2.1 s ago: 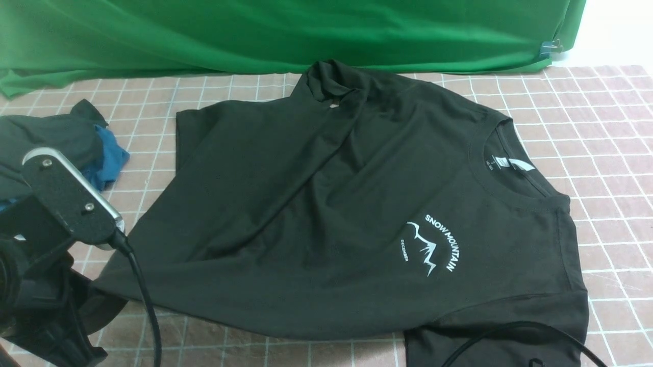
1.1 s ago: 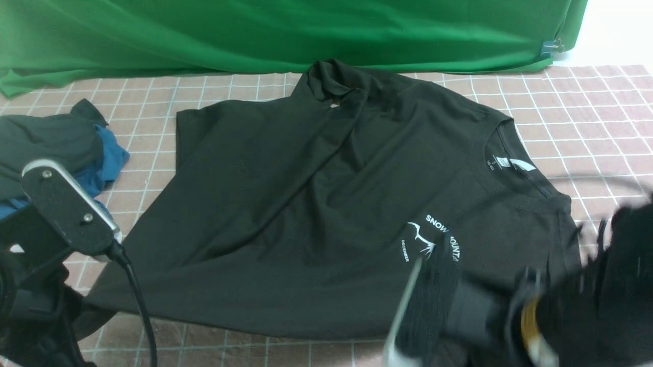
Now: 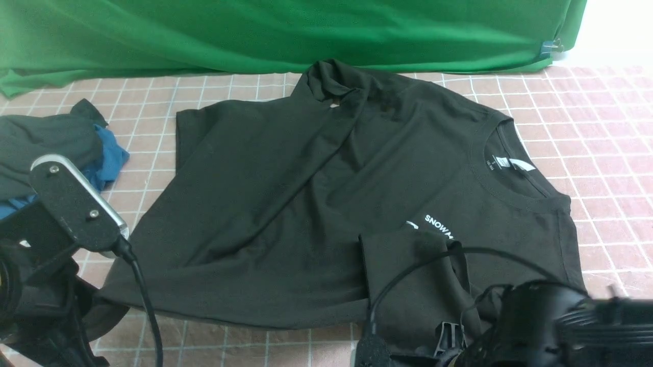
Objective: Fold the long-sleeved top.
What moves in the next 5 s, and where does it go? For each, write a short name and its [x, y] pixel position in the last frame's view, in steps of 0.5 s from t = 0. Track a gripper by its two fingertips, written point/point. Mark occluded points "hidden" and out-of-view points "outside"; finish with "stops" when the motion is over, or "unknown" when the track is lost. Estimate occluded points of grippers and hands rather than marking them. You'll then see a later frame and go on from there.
black long-sleeved top: [357, 212] [357, 212] [354, 216] [351, 224] stops
robot's left gripper: [95, 304]/[97, 306] [94, 304]/[96, 307] [91, 319]/[93, 322] outside [73, 360]/[74, 363] outside [92, 364]/[94, 366] [98, 363]/[100, 365] [98, 364]/[100, 366] [102, 360]/[103, 363] [104, 360]/[106, 363]
robot's right gripper: outside outside outside outside [442, 277]/[446, 265] [326, 122]/[327, 111] [285, 102]/[285, 92] [277, 112]/[289, 72] [501, 209]/[535, 194] [550, 290]/[601, 304] [528, 287]/[549, 289]

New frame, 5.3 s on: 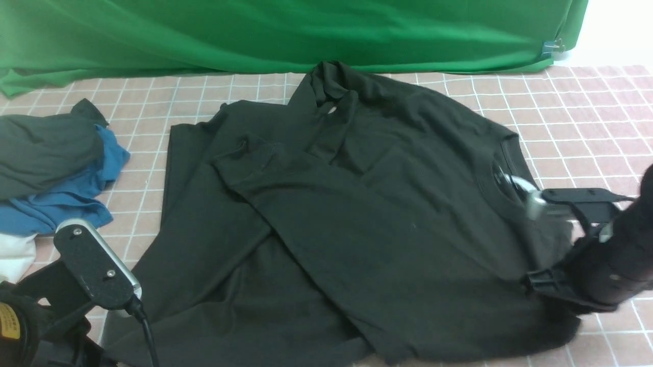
black long-sleeved top: [347, 227] [363, 250] [368, 257] [368, 257] [368, 257] [368, 257] [368, 257] [366, 256] [361, 253] [355, 252] [355, 253]
robot's left gripper: [102, 365]/outside outside outside outside [182, 154]/[183, 154] [211, 124]/[226, 131] [215, 133]/[238, 149] [216, 147]/[218, 148] [171, 128]/[173, 130] [123, 133]/[127, 135] [115, 116]/[149, 131]
robot's right gripper: [552, 311]/[557, 311] outside outside [632, 244]/outside [587, 193]/[618, 188] [593, 200]/[615, 196] [592, 198]/[614, 194] [589, 197]/[612, 194] [546, 187]/[567, 184] [518, 154]/[538, 150] [478, 99]/[507, 90]

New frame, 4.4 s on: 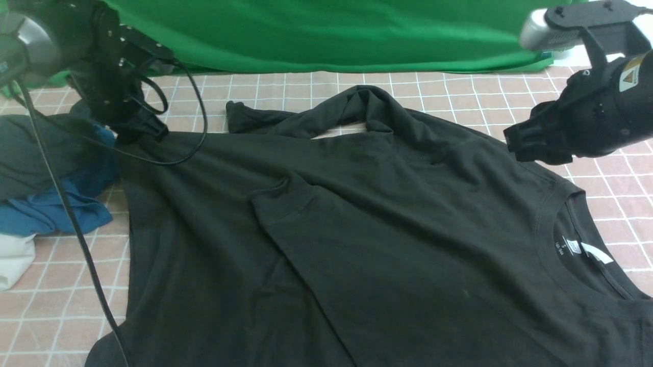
robot's left gripper: [130, 132]/[133, 134] [113, 121]/[138, 135] [168, 81]/[172, 82] [179, 208]/[181, 209] [157, 222]/[159, 223] [148, 225]/[150, 226] [148, 225]/[150, 226] [153, 229]/[154, 230] [149, 238]/[151, 239] [141, 234]/[142, 236] [139, 237]/[141, 238]
robot's right gripper: [520, 151]/[540, 148] [495, 125]/[520, 119] [395, 75]/[424, 57] [369, 97]/[391, 79] [419, 89]/[421, 87] [438, 107]/[458, 102] [347, 99]/[370, 75] [360, 117]/[379, 95] [409, 74]/[412, 73] [444, 27]/[448, 27] [427, 64]/[459, 63]

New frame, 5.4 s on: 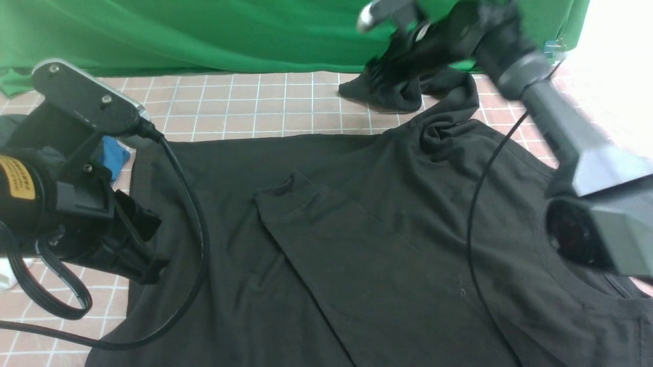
robot's left gripper: [144, 223]/[145, 224] [141, 230]/[143, 231] [141, 231]/[142, 232] [126, 230]/[128, 231] [92, 239]/[94, 240] [64, 242]/[66, 243] [81, 262]/[83, 263] [83, 256]/[85, 257] [82, 249]/[84, 250] stops
robot's right gripper: [365, 79]/[391, 62] [381, 87]/[389, 82] outside outside [436, 45]/[440, 43] [362, 111]/[366, 107] [299, 159]/[303, 151] [297, 184]/[316, 154] [260, 326]/[275, 289] [262, 346]/[267, 307] [258, 350]/[260, 315]

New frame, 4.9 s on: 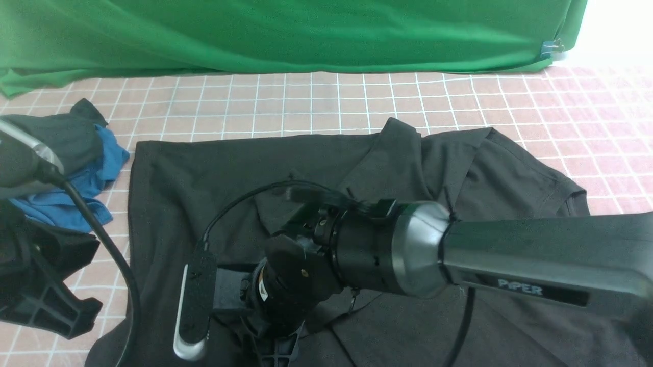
robot's left gripper: [81, 247]/[83, 248] [81, 247]/[83, 248] [82, 246]/[84, 247] [79, 254]/[81, 255] [96, 327]/[98, 329] [176, 356]/[177, 357] [198, 350]/[199, 351] outside outside outside outside
robot's right gripper: [259, 351]/[262, 313] [256, 336]/[256, 329] [234, 354]/[235, 346] outside/[261, 314] [402, 271]/[404, 268] outside outside outside outside/[582, 350] outside/[566, 338] outside/[564, 337]

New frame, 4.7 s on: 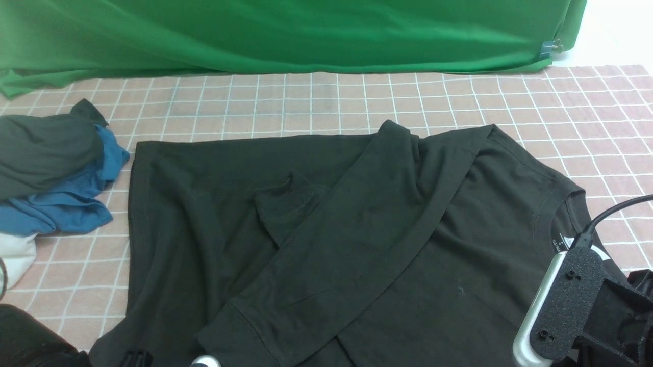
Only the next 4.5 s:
black long-sleeved top: [359, 261] [359, 261] [359, 261] [359, 261] [359, 261] [361, 265] [362, 266] [358, 246] [344, 223] [342, 215]
robot's left gripper: outside outside outside outside outside outside [133, 366]/outside [149, 237]/[150, 239] [140, 168]/[142, 170] [150, 167]/[151, 169]
robot's right gripper: [546, 366]/[561, 335] outside/[586, 350] outside outside outside outside outside [554, 229]/[557, 225] [524, 161]/[527, 158] [509, 147]/[511, 144]

